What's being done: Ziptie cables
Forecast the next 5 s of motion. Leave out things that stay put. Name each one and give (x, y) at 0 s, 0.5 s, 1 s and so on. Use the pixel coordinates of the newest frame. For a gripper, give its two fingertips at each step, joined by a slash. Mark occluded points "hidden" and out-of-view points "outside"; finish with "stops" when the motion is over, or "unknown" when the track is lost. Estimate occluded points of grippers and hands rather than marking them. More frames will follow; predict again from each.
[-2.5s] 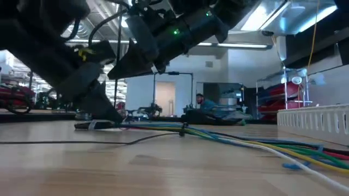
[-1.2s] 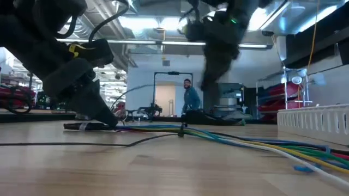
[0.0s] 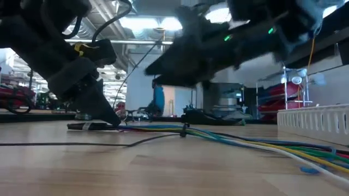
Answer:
multicolored cable bundle: (217, 138) (217, 138) (218, 138) (218, 138) (217, 139) (217, 139) (217, 139) (216, 139) (209, 138) (202, 138) (195, 137)
black zip tie: (134, 69) (134, 69) (144, 79) (143, 81) (138, 80) (135, 82) (133, 80) (145, 79) (139, 86) (134, 93) (124, 100)
black zip tie: (95, 144) (95, 144) (94, 145) (93, 145) (92, 146) (92, 146) (92, 146) (92, 146) (90, 149) (88, 151) (86, 154)
left gripper: (117, 126)/(121, 122) (117, 126)/(121, 122) (118, 124)/(122, 120) (117, 125)/(121, 122) (114, 128)/(119, 125) (113, 130)/(118, 126) (114, 130)/(118, 126) (115, 130)/(119, 126) (103, 127)/(110, 123) (91, 123)/(101, 120) (81, 119)/(92, 117)
right gripper: (145, 71)/(153, 82) (112, 81)/(121, 88) (135, 76)/(140, 80) (141, 78)/(148, 83) (141, 82)/(149, 91) (113, 84)/(125, 94) (116, 87)/(119, 89) (153, 64)/(156, 66) (158, 83)/(163, 85) (163, 101)/(170, 104) (175, 116)/(184, 118)

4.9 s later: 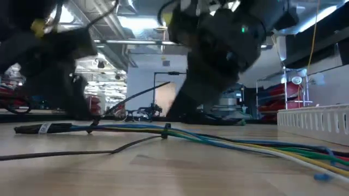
multicolored cable bundle: (196, 137) (190, 138) (184, 139) (177, 139) stops
black zip tie: (130, 99) (103, 104) (77, 109) (50, 114) stops
black zip tie: (87, 153) (83, 157) (78, 161) (74, 165) stops
white slotted cable duct: (319, 124) (319, 124) (319, 124) (319, 124) (320, 124) (309, 124) (260, 114) (217, 111) (195, 113) (190, 109) (189, 110)
left gripper: (82, 120)/(93, 118) (79, 114)/(88, 111) (77, 107)/(83, 104) (75, 100)/(78, 97) (75, 100)/(78, 97) (76, 101)/(80, 97) (78, 99)/(82, 96) (79, 98)/(83, 94) (79, 96)/(83, 92) (78, 94)/(82, 90) (73, 92)/(80, 91)
right gripper: (166, 117)/(176, 119) (208, 113)/(218, 115) (250, 109)/(260, 111) (291, 105)/(302, 107) (298, 112)/(308, 109) (285, 117)/(290, 112) (213, 99)/(218, 96) (160, 94)/(164, 92) (143, 100)/(148, 98) (139, 93)/(143, 91) (139, 90)/(143, 87)

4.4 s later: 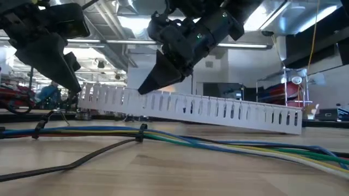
multicolored cable bundle: (177, 139) (177, 139) (177, 139) (177, 139) (177, 139) (177, 140) (177, 140) (188, 124) (208, 101) (230, 84) (229, 105)
black zip tie: (50, 114) (50, 114) (50, 114) (50, 114) (51, 114) (51, 113) (49, 111) (66, 106) (89, 100) (107, 99) (95, 113)
black zip tie: (74, 165) (74, 165) (74, 165) (74, 165) (74, 165) (75, 166) (78, 169) (89, 163) (131, 148) (206, 128) (189, 76)
white slotted cable duct: (190, 109) (189, 109) (191, 115) (193, 119) stops
left gripper: (77, 93)/(81, 90) (81, 96)/(85, 93) (43, 74)/(61, 82) (6, 62)/(35, 79) (0, 103)/(19, 108) (0, 138)/(9, 131) (0, 140)/(5, 134) (25, 112)/(32, 108) (68, 83)/(77, 80) (115, 78)/(122, 76) (106, 101)/(112, 98)
right gripper: (139, 93)/(143, 91) (138, 93)/(142, 91) (143, 79)/(144, 73) (152, 72)/(150, 66) (161, 84)/(156, 79) (164, 106)/(160, 99) (162, 147)/(167, 140) (181, 129)/(182, 123) (206, 103)/(202, 97) (219, 81)/(216, 77) (210, 105)/(206, 101)

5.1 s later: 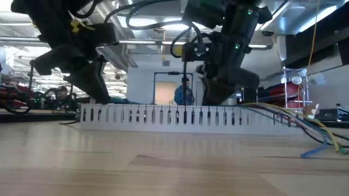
black zip tie: (93, 115) (95, 115) (105, 113) (114, 110) (122, 108) (126, 106) (130, 103) (132, 103) (132, 108) (132, 111) (134, 110)
black zip tie: (185, 63) (187, 60) (194, 90) (201, 119) (200, 137) (186, 137) (173, 136) (164, 122) (161, 86) (157, 58) (157, 60)
white slotted cable duct: (193, 119) (200, 119) stops
left gripper: (105, 106)/(111, 102) (81, 118)/(88, 116) (85, 119)/(93, 116) (89, 120)/(98, 117) (93, 118)/(101, 115) (96, 112)/(104, 110) (99, 107)/(107, 104) (109, 102)/(116, 100) (129, 99)/(135, 95) (145, 97)/(149, 93) (145, 100)/(149, 96)
right gripper: (208, 109)/(204, 106) (212, 110)/(207, 107) (209, 103)/(204, 100) (206, 97)/(201, 93) (205, 93)/(200, 88) (207, 93)/(201, 89) (208, 93)/(203, 89) (215, 97)/(209, 92) (232, 105)/(225, 97) (249, 117)/(241, 108) (267, 134)/(261, 128)

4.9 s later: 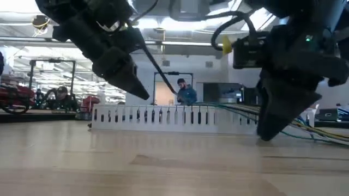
multicolored cable bundle: (226, 111) (229, 114) (229, 115) (230, 115) (234, 119) stops
black zip tie: (132, 111) (142, 107) (143, 107) (146, 106) (151, 103) (151, 103) (152, 103) (152, 104) (153, 104) stops
black zip tie: (153, 61) (173, 57) (171, 57) (170, 57) (188, 57) stops
left gripper: (146, 100)/(149, 96) (145, 100)/(149, 96) (145, 100)/(149, 96) (146, 100)/(149, 96) (146, 100)/(150, 97) (146, 100)/(150, 97) (145, 100)/(150, 97) (145, 101)/(150, 97) (145, 100)/(149, 97) (153, 93)/(159, 88) (147, 100)/(156, 95)
right gripper: (266, 140)/(260, 133) (273, 109)/(266, 106) (292, 126)/(286, 120) (323, 133)/(318, 128) (311, 111)/(305, 108) (314, 100)/(304, 93) (313, 112)/(305, 105) (312, 123)/(305, 118) (313, 130)/(307, 125) (309, 101)/(305, 97) (288, 101)/(283, 98)

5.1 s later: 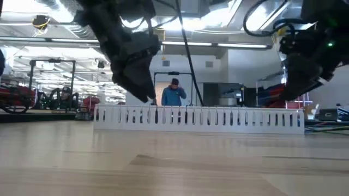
multicolored cable bundle: (236, 121) (236, 121) (236, 121) (236, 121) (236, 121) (232, 121) (227, 122) (224, 122) (219, 122) (225, 122) (209, 119)
black zip tie: (155, 103) (155, 103) (155, 103) (155, 103) (155, 103) (150, 103) (144, 102) (140, 102) (134, 102) (162, 104) (165, 105)
black zip tie: (189, 57) (189, 57) (189, 57) (189, 57) (189, 57) (180, 58) (170, 58) (164, 59) (164, 60) (181, 72) (175, 75)
white slotted cable duct: (199, 119) (199, 119) (199, 119) (199, 119) (199, 119) (196, 119) (192, 120) (189, 120) (185, 120) (205, 119) (207, 119)
flat white duct cover: hidden hidden hidden hidden hidden hidden hidden (325, 131) (323, 132) (313, 133) (297, 137)
left gripper: (145, 102)/(154, 98) (140, 102)/(149, 97) (131, 88)/(136, 84) (117, 104)/(121, 101) (122, 103)/(127, 100) (126, 101)/(131, 98) (130, 98)/(134, 95) (124, 90)/(135, 94) (169, 102)/(174, 99) (170, 116)/(174, 112) (160, 111)/(163, 108)
right gripper: (282, 102)/(277, 100) (273, 105)/(268, 103) (323, 93)/(317, 90) outside outside outside outside outside outside outside outside

